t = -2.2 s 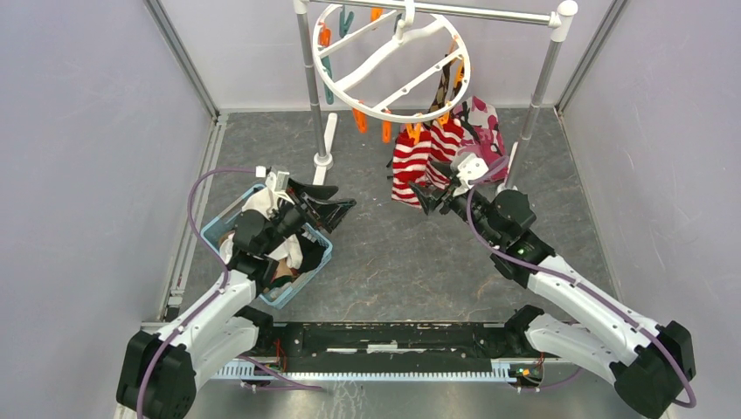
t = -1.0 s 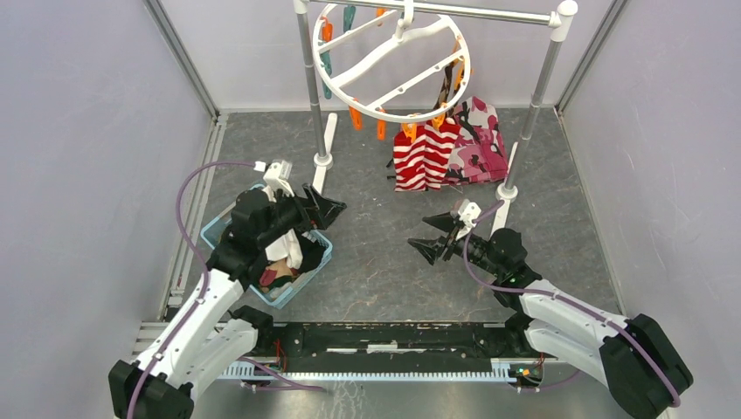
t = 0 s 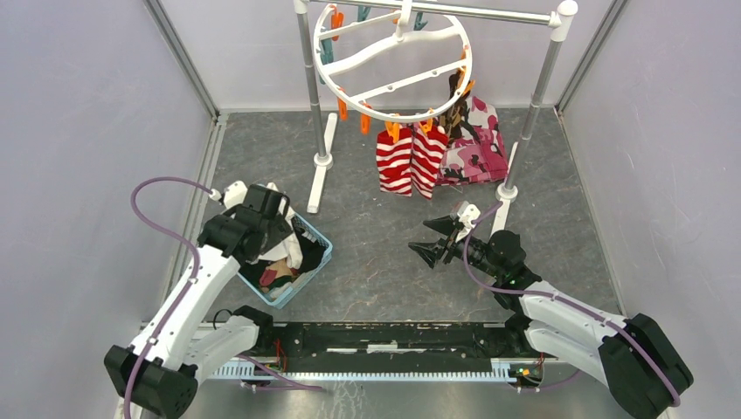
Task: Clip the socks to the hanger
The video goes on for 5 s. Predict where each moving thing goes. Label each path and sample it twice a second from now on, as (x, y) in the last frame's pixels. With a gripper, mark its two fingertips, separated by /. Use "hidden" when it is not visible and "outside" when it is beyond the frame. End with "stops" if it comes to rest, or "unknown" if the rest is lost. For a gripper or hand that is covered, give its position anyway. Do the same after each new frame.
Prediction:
white sock with black stripes: hidden hidden (248, 227) (243, 200) (241, 190) (287, 186) (350, 193) (366, 196) (386, 217) (398, 252) (405, 275)
red and white striped sock: (395, 161) (389, 157) (380, 159) (375, 156) (370, 155) (365, 150) (362, 148) (359, 143) (359, 142) (360, 146) (362, 149)
red and white striped sock: (428, 160) (421, 157) (416, 161) (408, 159) (403, 161) (399, 158) (394, 157) (390, 153) (388, 151) (389, 155) (392, 158)
brown argyle socks: (456, 109) (457, 119) (451, 134) (448, 137) (447, 141) stops
robot's left gripper: (259, 248)/(281, 232) (271, 232)/(271, 232) (259, 204)/(259, 204) (216, 153)/(216, 153) (228, 155)/(228, 155) (286, 161)/(286, 161) (336, 156)/(336, 156) (356, 161)/(356, 161) (354, 170)/(360, 172) (349, 215)/(362, 230) (378, 255)/(385, 290)
robot's right gripper: (409, 243)/(423, 222) (409, 243)/(423, 222) (408, 245)/(422, 224) (403, 255)/(413, 231) (399, 264)/(408, 239) (385, 266)/(392, 235) (370, 230)/(385, 199) (353, 215)/(365, 192) (378, 238)/(378, 238) (397, 257)/(397, 257) (386, 267)/(386, 267)

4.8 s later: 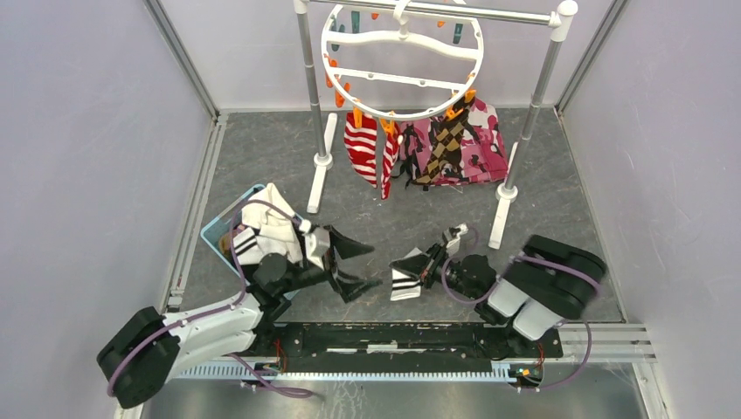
white sock with black stripes: (406, 275) (401, 273) (397, 271) (396, 266) (392, 258) (393, 254) (392, 263) (392, 268) (393, 271) (391, 263) (407, 248)
robot's left gripper: (374, 248)/(382, 277) (381, 261)/(385, 298) (388, 265)/(392, 288) (390, 274)/(390, 274) (378, 268)/(378, 268) (373, 253)/(373, 253) (382, 258)/(382, 258) (381, 265)/(381, 265) (382, 267)/(382, 267) (378, 245)/(379, 250) (358, 215)/(370, 232)
robot's right gripper: (390, 264)/(390, 264) (381, 259)/(381, 259) (379, 255)/(379, 255) (381, 249)/(381, 256) (396, 239)/(396, 242) (420, 229)/(438, 206) (400, 265)/(409, 230) (392, 268)/(396, 242) (388, 263)/(389, 253) (392, 254)/(392, 254) (410, 230)/(410, 230)

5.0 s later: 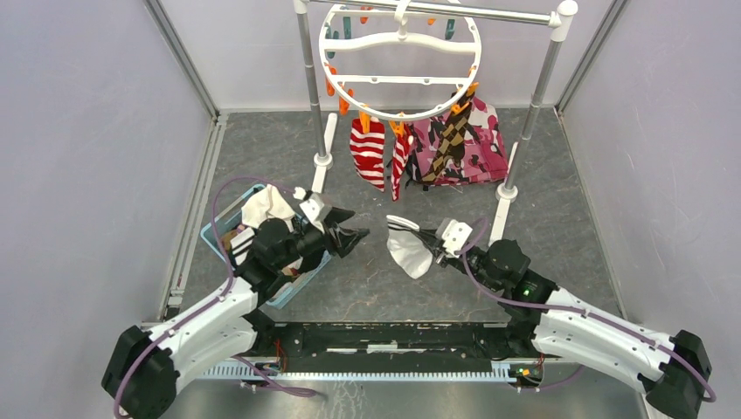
white sock with black stripes: (409, 247) (412, 242) (417, 240) (445, 219) (474, 198) (501, 180) (524, 171) (528, 166) (530, 170) (537, 176) (542, 183)
round white clip hanger: (401, 58) (401, 58) (401, 58) (402, 58) (402, 59) (411, 62) (437, 66) (452, 72) (450, 76) (447, 78) (443, 80)
metal drying rack with white feet: (431, 106) (431, 106) (431, 106) (433, 107) (435, 108) (444, 111) (469, 117) (479, 123) stops
red and white striped sock: (367, 152) (367, 152) (367, 152) (368, 152) (369, 153) (376, 157) (401, 167) (422, 180) (428, 186) (435, 189) (442, 191)
red and white striped sock: (401, 160) (401, 160) (401, 160) (401, 160) (402, 161) (409, 164) (433, 174) (458, 187) (463, 190) (467, 189) (472, 187)
brown argyle socks: (447, 142) (447, 142) (447, 142) (448, 142) (449, 142) (455, 144) (481, 153) (501, 161) (500, 152) (499, 137) (498, 123)
robot's left gripper: (355, 213)/(368, 229) (315, 175)/(339, 179) (305, 144)/(331, 143) (313, 123)/(336, 123) (324, 121)/(332, 123) (333, 128)/(340, 131) (356, 149)/(363, 153) (361, 164)/(368, 168) (342, 156)/(360, 166) (325, 180)/(347, 193) (325, 186)/(346, 197)
robot's right gripper: (412, 229)/(412, 229) (420, 227)/(420, 227) (430, 223)/(430, 223) (482, 194)/(482, 194) (494, 164)/(494, 164) (524, 152)/(524, 152) (557, 142)/(557, 142) (546, 143)/(546, 143) (539, 158)/(539, 158) (563, 175)/(563, 175) (567, 133)/(567, 133)

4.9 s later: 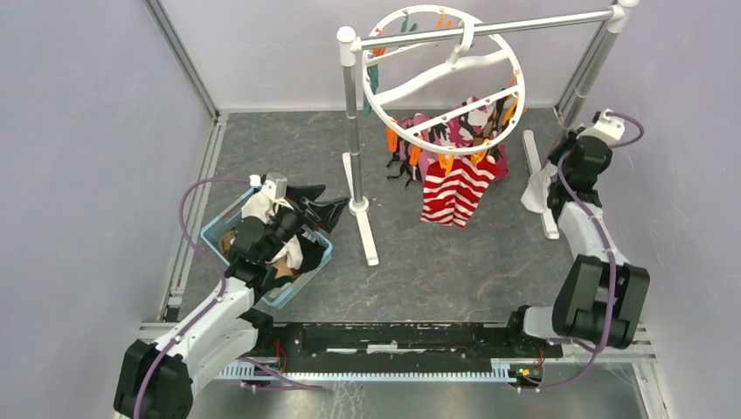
white sock with black stripes: (543, 182) (531, 189) (518, 196) (500, 204) (480, 213) (465, 221) stops
metal drying rack with white feet: (478, 126) (475, 122) (472, 117) stops
red and white striped sock: (441, 191) (453, 187) (464, 183) (470, 175) (470, 168) (472, 166) (478, 163) (477, 165) (472, 167) stops
red and white striped sock: (471, 188) (481, 180) (491, 173) (496, 160) (495, 151) (495, 152) (501, 155) stops
brown argyle socks: (499, 124) (494, 117) (489, 111) (486, 101) (482, 96) (477, 97) (480, 97) stops
robot's left gripper: (325, 186)/(347, 197) (326, 186)/(347, 198) (352, 187)/(362, 204) (395, 195)/(402, 219) (422, 181)/(436, 200) (442, 182)/(458, 201) (445, 169)/(469, 185) (449, 152)/(472, 166) (440, 134)/(462, 144) (442, 133)/(461, 144) (449, 134)/(458, 139)
robot's right gripper: (568, 141)/(568, 141) (560, 115)/(560, 115) (545, 164)/(545, 164) (508, 187)/(508, 187) (487, 201)/(487, 201) (474, 205)/(474, 205) stops

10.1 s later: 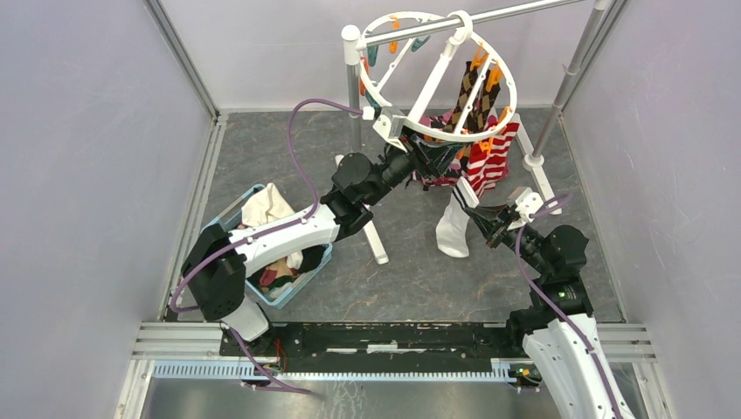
robot's left gripper: (452, 130)/(465, 140) (450, 129)/(467, 141) (450, 129)/(468, 142) (448, 142)/(467, 155) (442, 147)/(462, 163) (439, 132)/(459, 146) (445, 128)/(461, 139) (452, 133)/(458, 137) (450, 128)/(462, 136) (451, 126)/(468, 137) (454, 127)/(474, 142)

